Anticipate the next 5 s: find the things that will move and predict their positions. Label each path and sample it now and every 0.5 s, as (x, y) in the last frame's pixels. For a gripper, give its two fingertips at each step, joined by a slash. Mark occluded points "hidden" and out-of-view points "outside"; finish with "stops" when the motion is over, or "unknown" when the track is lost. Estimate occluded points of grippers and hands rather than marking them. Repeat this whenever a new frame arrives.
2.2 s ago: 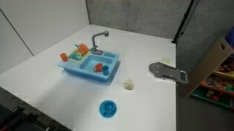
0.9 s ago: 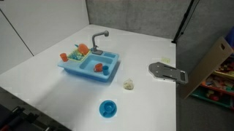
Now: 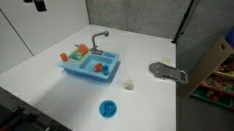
gripper: (41, 12)/(30, 4) (52, 25)/(44, 17) (62, 34)/(53, 27) (71, 38)/(62, 33) (72, 39)/(63, 34) (79, 40)/(69, 35) (91, 48)/(81, 42) (103, 54)/(92, 48) (109, 58)/(98, 52) (110, 60)/(99, 54) (110, 62)/(99, 57)

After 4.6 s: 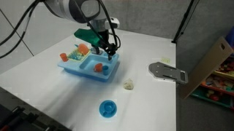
small blue tumbler: (106, 70) (106, 70) (106, 70) (106, 70) (106, 70) (105, 70) (105, 68) (96, 60) (88, 52) (88, 53) (84, 52)
gripper: (110, 60)/(99, 54) (110, 63)/(99, 58) (112, 68)/(101, 63) (110, 72)/(99, 67) (111, 71)/(99, 66) (109, 71)/(102, 68) (108, 69)/(103, 67) (102, 59)/(97, 57) (91, 52)/(86, 51) (92, 54)/(86, 52) (87, 52)/(82, 51)

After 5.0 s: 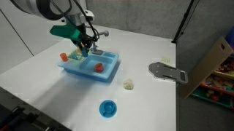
small blue tumbler: (84, 52) (75, 51) (66, 50) (58, 49) (56, 49) (57, 50) (59, 50) (60, 50) (61, 51) (61, 52) (61, 53)
gripper: (87, 52)/(82, 51) (76, 49)/(70, 48) (66, 49)/(60, 48) (61, 49)/(55, 49) (59, 49)/(53, 48) (60, 49)/(54, 49) (62, 50)/(56, 50) (63, 50)/(57, 49) (64, 50)/(58, 50) (64, 52)/(58, 52) (64, 53)/(58, 53)

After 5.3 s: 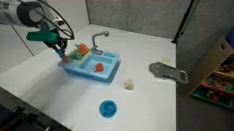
gripper: (64, 53)/(58, 52) (65, 51)/(59, 50) (65, 51)/(60, 51) (65, 52)/(60, 52) (66, 53)/(59, 52) (68, 51)/(56, 49) (72, 45)/(60, 43) (84, 45)/(72, 42) (100, 54)/(89, 48) (109, 67)/(97, 59) (111, 73)/(99, 65)

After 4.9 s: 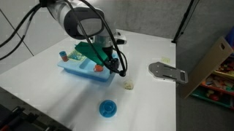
blue teacup with handle: (109, 107) (109, 107) (109, 107) (109, 107) (109, 107) (109, 107) (109, 107) (109, 107) (108, 106) (105, 95) (100, 82)
gripper: (111, 73)/(99, 65) (110, 73)/(98, 65) (114, 81)/(102, 73) (116, 95)/(103, 86) (116, 106)/(103, 96) (114, 110)/(102, 100) (115, 110)/(103, 101) (114, 109)/(106, 103) (114, 107)/(107, 102) (115, 99)/(107, 94) (107, 83)/(99, 78)

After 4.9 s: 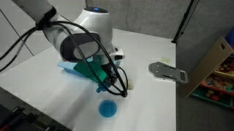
blue teacup with handle: (103, 87) (92, 71) (84, 64) (84, 64) (77, 57) (67, 49) (58, 44) (56, 43) (55, 43) (54, 45) (55, 47)
gripper: (110, 87)/(102, 83) (99, 72)/(91, 68) (91, 64)/(83, 61) (91, 65)/(83, 61) (87, 59)/(79, 57) (74, 49)/(65, 47) (65, 42)/(56, 41) (62, 42)/(54, 41) (62, 42)/(54, 41) (59, 44)/(51, 44) (62, 46)/(54, 46)

